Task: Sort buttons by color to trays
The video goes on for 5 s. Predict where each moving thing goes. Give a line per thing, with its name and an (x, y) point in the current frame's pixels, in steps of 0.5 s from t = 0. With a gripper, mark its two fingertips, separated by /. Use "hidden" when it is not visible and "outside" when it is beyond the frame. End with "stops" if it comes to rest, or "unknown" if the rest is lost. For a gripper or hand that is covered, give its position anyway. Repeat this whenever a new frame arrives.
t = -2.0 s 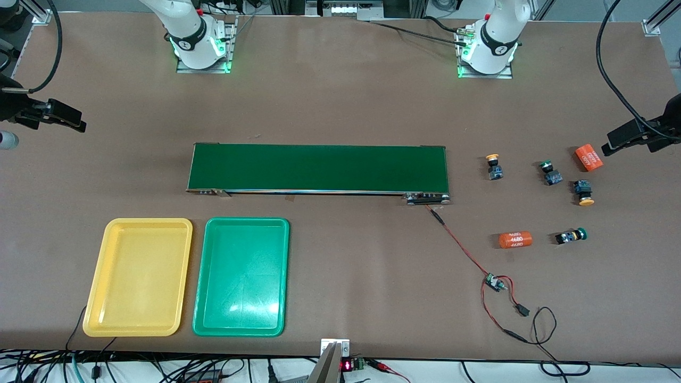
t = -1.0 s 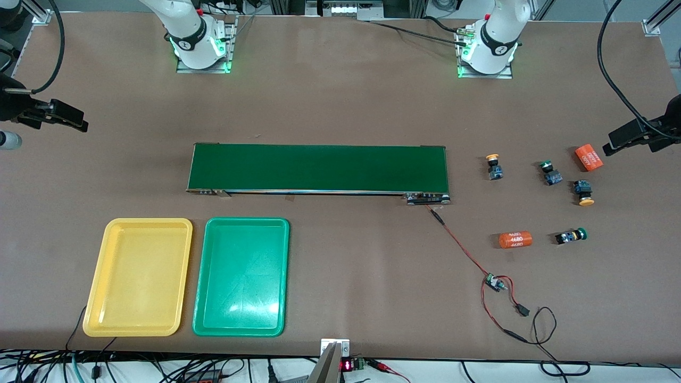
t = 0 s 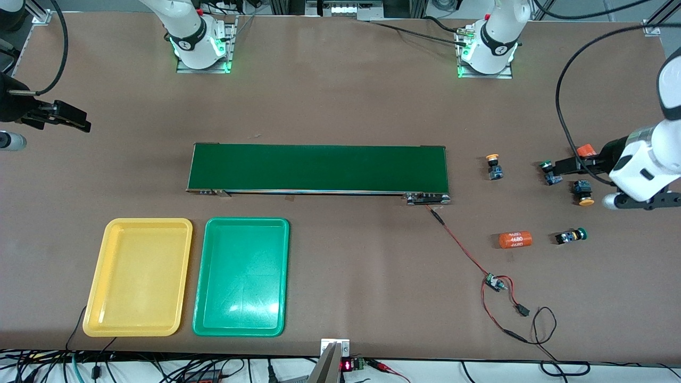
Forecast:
robot's left gripper: (554, 172)/(591, 171) (543, 183)/(577, 181) (522, 182)/(553, 180) (507, 163)/(538, 163) (499, 164)/(528, 164) (495, 164)/(523, 163) (491, 164)/(518, 163) (485, 164)/(512, 163) (481, 168)/(507, 167) (481, 169)/(503, 169) (485, 171)/(497, 171)

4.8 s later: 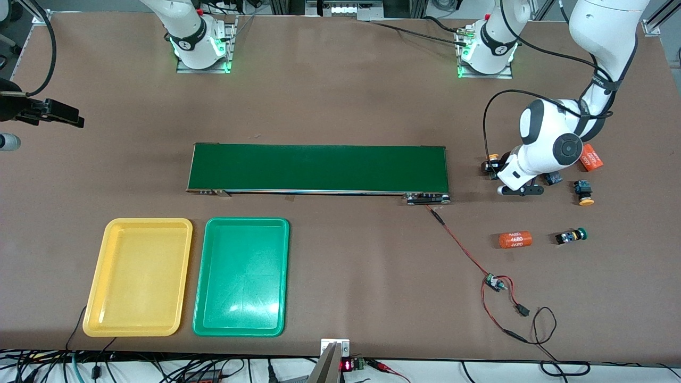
yellow push button: (494, 167) (495, 169) (504, 173) (500, 176) (475, 172) (453, 168) (443, 167) (431, 162) (427, 160) (425, 160) (420, 160)
robot's left gripper: (484, 170)/(499, 170) (488, 173)/(497, 173) (494, 177)/(504, 176) (499, 181)/(509, 181) (468, 178)/(479, 179) (441, 171)/(451, 173) (439, 173)/(449, 174) (421, 165)/(431, 166) (422, 163)/(432, 164) (419, 163)/(435, 164) (415, 167)/(443, 169)

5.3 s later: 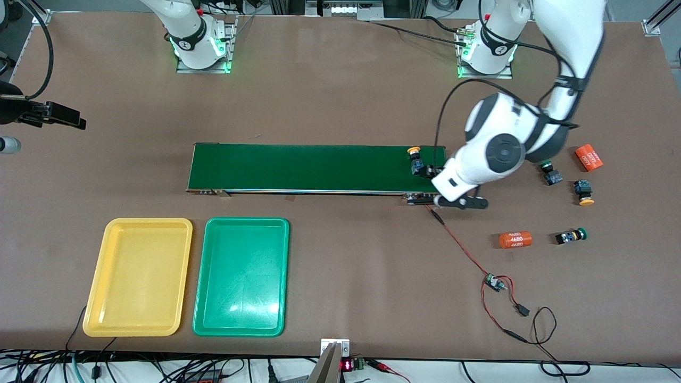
yellow push button: (416, 161) (410, 161) (403, 161) (397, 161) (391, 161) (385, 161) (379, 161) (373, 161) (366, 161) (360, 161) (353, 160)
robot's left gripper: (427, 176)/(456, 178) (463, 195)/(493, 201) (476, 201)/(504, 210) (488, 202)/(513, 218) (503, 206)/(523, 227) (509, 219)/(523, 245) (507, 221)/(517, 249) (506, 223)/(514, 251) (511, 226)/(518, 252) (511, 234)/(515, 248) (514, 227)/(518, 242)
robot's right gripper: (43, 123)/(83, 125) (43, 123)/(83, 125) (44, 123)/(84, 125) (44, 123)/(84, 125) (44, 123)/(84, 125) (44, 124)/(84, 126) (46, 124)/(85, 126) (46, 124)/(86, 125) (51, 124)/(89, 124) (52, 123)/(90, 123) (72, 134)/(107, 133)

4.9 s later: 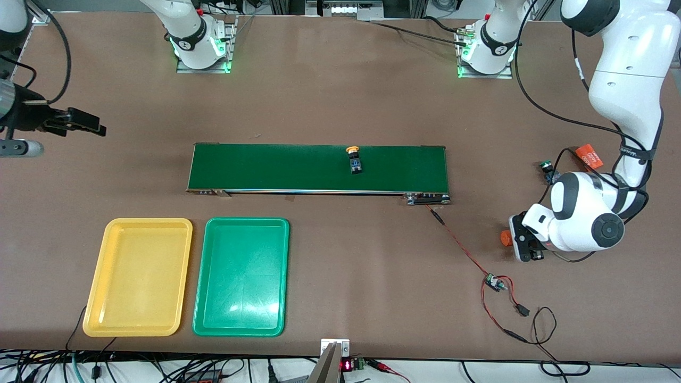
yellow push button: (354, 161) (348, 160) (341, 160) (334, 160) (327, 160) (320, 160) (313, 160) (306, 159) (300, 159) (294, 159) (289, 159)
orange cylinder: (516, 236) (519, 223) (506, 199) (491, 174) (479, 168) (477, 168) (471, 162) (470, 156) (471, 160) (468, 164) (454, 164)
robot's left gripper: (513, 229)/(516, 244) (514, 212)/(521, 225) (499, 195)/(510, 206) (488, 171)/(502, 178) (469, 163)/(484, 167) (471, 165)/(485, 169) (458, 160)/(472, 166) (463, 156)/(475, 167) (465, 156)/(473, 171) (465, 162)/(469, 178) (451, 161)/(453, 177)
robot's right gripper: (67, 133)/(103, 132) (117, 138)/(151, 138) (169, 139)/(202, 140) (202, 144)/(234, 146) (207, 146)/(239, 148) (224, 147)/(256, 150) (240, 154)/(270, 155) (249, 154)/(279, 155) (255, 155)/(285, 155) (264, 159)/(293, 158) (268, 162)/(297, 161)

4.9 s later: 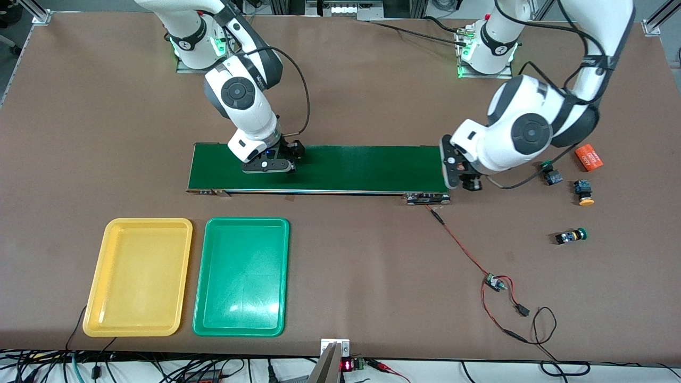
yellow push button: (289, 159) (285, 159) (279, 160) (254, 167) (198, 182) (120, 194) (105, 212) (117, 229) (125, 232) (125, 234) (125, 239)
orange cylinder: (456, 165) (435, 161) (428, 162) (423, 165) (422, 167) (421, 169) (416, 170) (409, 169) (402, 169) (395, 168) (387, 168)
robot's left gripper: (455, 162)/(458, 178) (439, 155)/(440, 171) (433, 157)/(433, 172) (429, 160)/(429, 175) (428, 160)/(427, 174) (431, 156)/(431, 185) (467, 165)/(473, 195) (501, 179)/(514, 209) (537, 193)/(556, 220) (554, 191)/(583, 208) (555, 187)/(583, 192)
robot's right gripper: (268, 162)/(296, 161) (270, 165)/(297, 163) (277, 170)/(286, 169) (248, 177)/(259, 176) (187, 194)/(199, 196) (108, 204)/(121, 203) (105, 222)/(117, 219) (117, 241)/(128, 238) (126, 239)/(136, 236) (126, 239)/(136, 237) (123, 247)/(133, 244)

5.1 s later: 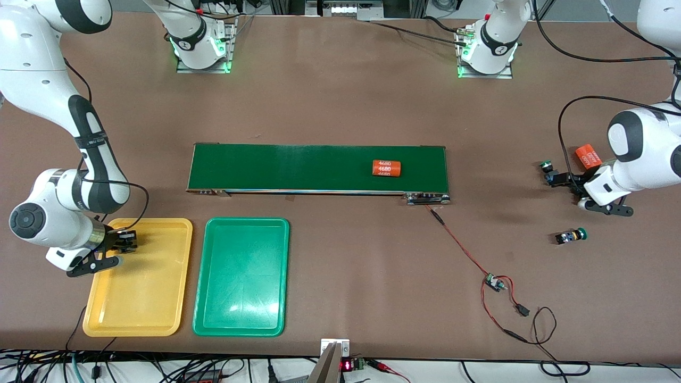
orange cylinder: (386, 168) (379, 168) (371, 168) (364, 168) (357, 167) (350, 167) (343, 167) (335, 167) (328, 166) (320, 166) (313, 166)
green push button: (550, 172) (550, 172) (550, 172) (550, 172) (550, 172) (551, 172) (550, 172) (548, 168) (537, 162) (515, 160) (477, 161)
robot's left gripper: (553, 185)/(581, 189) (545, 175)/(572, 175) (548, 170)/(573, 169) (542, 171)/(566, 170) (540, 173)/(563, 172) (543, 174)/(556, 173) (544, 175)/(554, 174) (541, 168)/(552, 169) (533, 163)/(545, 165) (507, 160)/(519, 163) (460, 162)/(473, 166)
robot's right gripper: (123, 247)/(133, 245) (117, 250)/(140, 244) (106, 236)/(137, 230) (86, 204)/(121, 201) (54, 164)/(95, 162) (55, 136)/(97, 135) (46, 129)/(87, 129) (51, 128)/(92, 128) stops

